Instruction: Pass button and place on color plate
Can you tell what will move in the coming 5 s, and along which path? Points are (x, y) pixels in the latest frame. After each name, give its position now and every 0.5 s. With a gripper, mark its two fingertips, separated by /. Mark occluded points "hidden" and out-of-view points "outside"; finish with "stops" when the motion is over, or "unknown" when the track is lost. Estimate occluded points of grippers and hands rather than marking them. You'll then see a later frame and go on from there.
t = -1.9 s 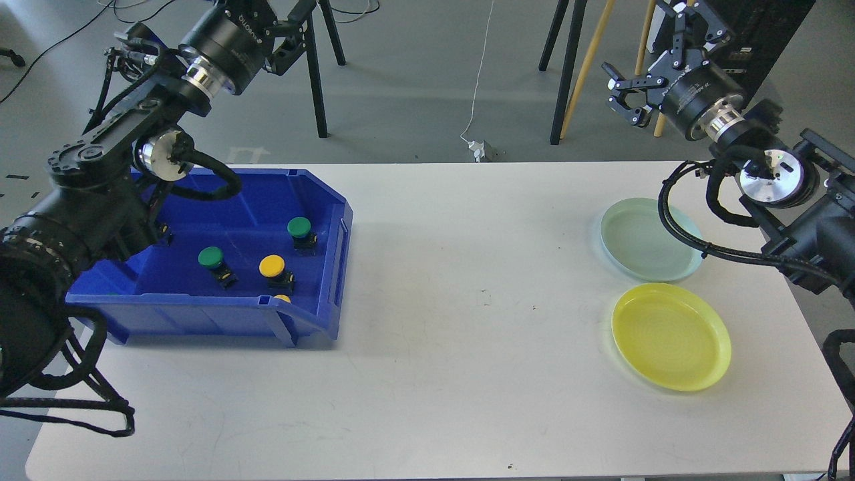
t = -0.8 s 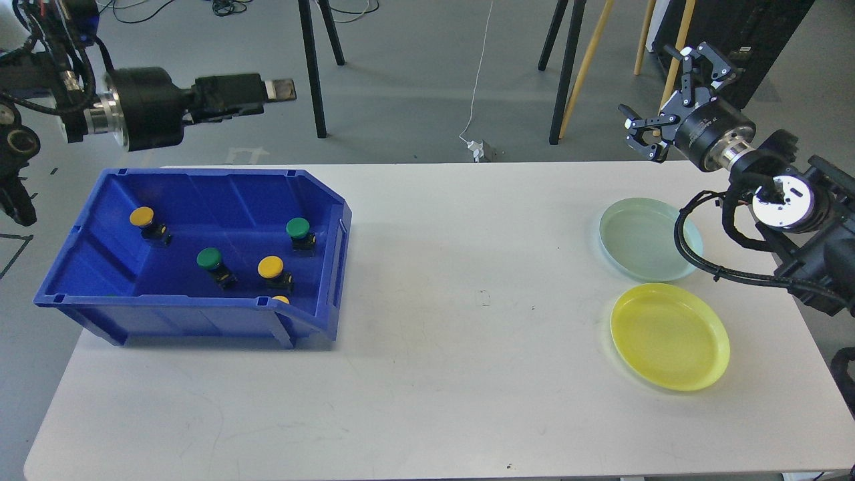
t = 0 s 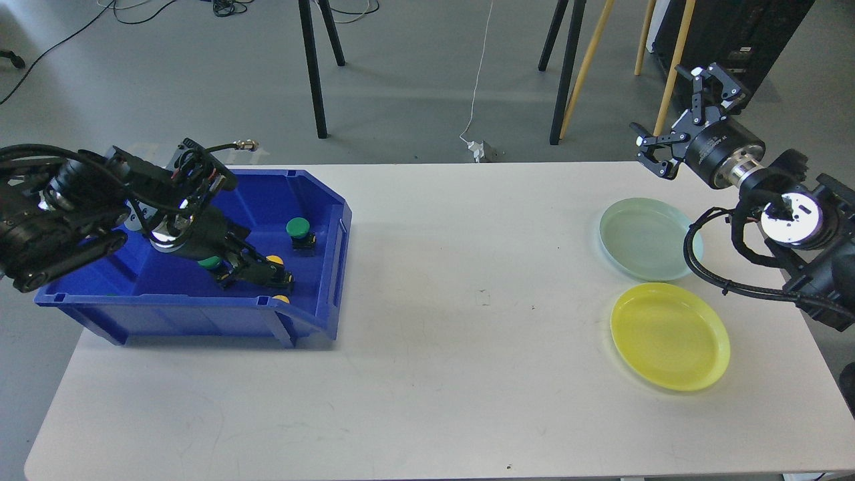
yellow-capped push button: (277, 273) (277, 273) (277, 273) (277, 273) (264, 250) (284, 167) (502, 125) (519, 140) (515, 136) (511, 137) (508, 140)
robot's left gripper: (273, 265)/(240, 233) (281, 275)/(247, 246) (289, 274)/(265, 252) (287, 276)/(265, 256) (279, 258)/(279, 257) (274, 153)/(273, 153) (487, 113)/(487, 114) (503, 130)/(502, 132) (498, 125)/(497, 127) stops
robot's right gripper: (679, 71)/(637, 122) (686, 77)/(644, 127) (687, 90)/(645, 140) (690, 97)/(647, 145) (691, 100)/(648, 148) (701, 102)/(656, 149) (729, 58)/(683, 113) (562, 91)/(542, 155) (533, 114)/(516, 176) (531, 123)/(518, 163) (511, 138)/(509, 146)

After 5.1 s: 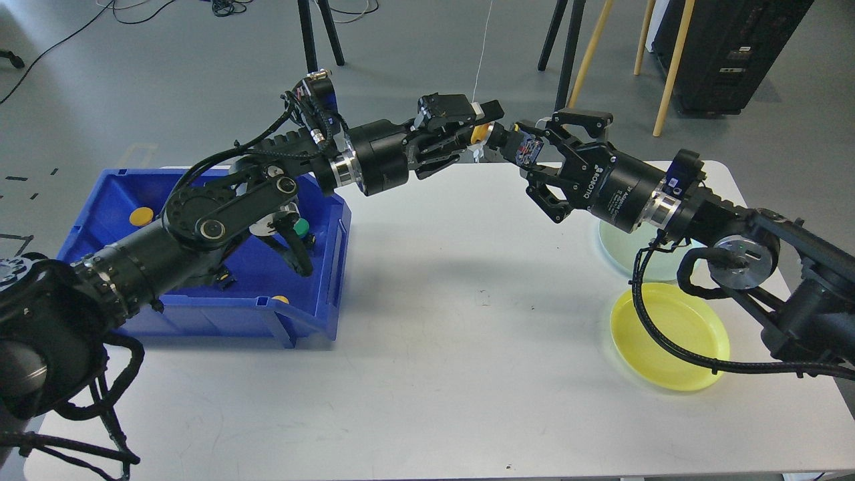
yellow-capped push button: (508, 140) (510, 143) (509, 143) (509, 142) (509, 139) (512, 134) (600, 186) (692, 292) (657, 300) (644, 312) (644, 314)
robot's left gripper: (495, 125)/(495, 126) (495, 127)/(495, 128) (494, 128)/(494, 129) (494, 127)/(494, 129) (494, 127)/(493, 128) (484, 92)/(474, 135) (423, 67)/(419, 113) (247, 155)/(208, 150) (205, 234)/(162, 210) (226, 260)/(185, 239) (227, 265)/(194, 250)
robot's right gripper: (515, 130)/(509, 148) (538, 110)/(514, 170) (548, 113)/(521, 172) (534, 121)/(515, 163) (519, 131)/(515, 141) (519, 133)/(519, 134) (608, 184)/(608, 184) (724, 287)/(713, 313) (728, 257)/(697, 308) (745, 234)/(705, 284) (742, 247)/(703, 297)

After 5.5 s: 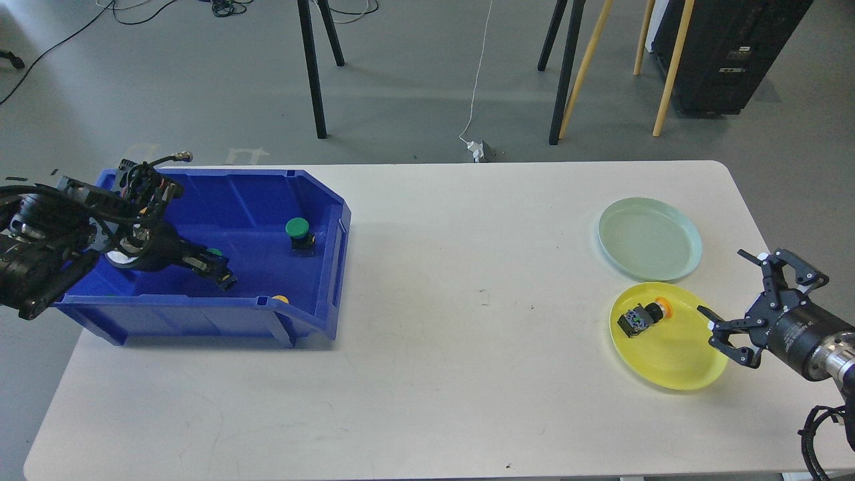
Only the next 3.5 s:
green-capped push button: (218, 266) (342, 101) (513, 111) (510, 118) (507, 112) (553, 120) (646, 176) (648, 240)
robot's left gripper: (210, 257)/(208, 256) (309, 95)/(308, 96) (490, 102)/(488, 103) (486, 109)/(485, 111) (481, 106)/(479, 108) (475, 75)/(454, 110) (463, 56)/(448, 98) (462, 56)/(448, 98)
robot's right gripper: (743, 254)/(705, 304) (760, 147)/(705, 204) (573, 88)/(548, 156) (523, 85)/(500, 146) (510, 112)/(509, 116) (529, 104)/(528, 104) (668, 198)/(663, 202) (662, 197)/(621, 232)

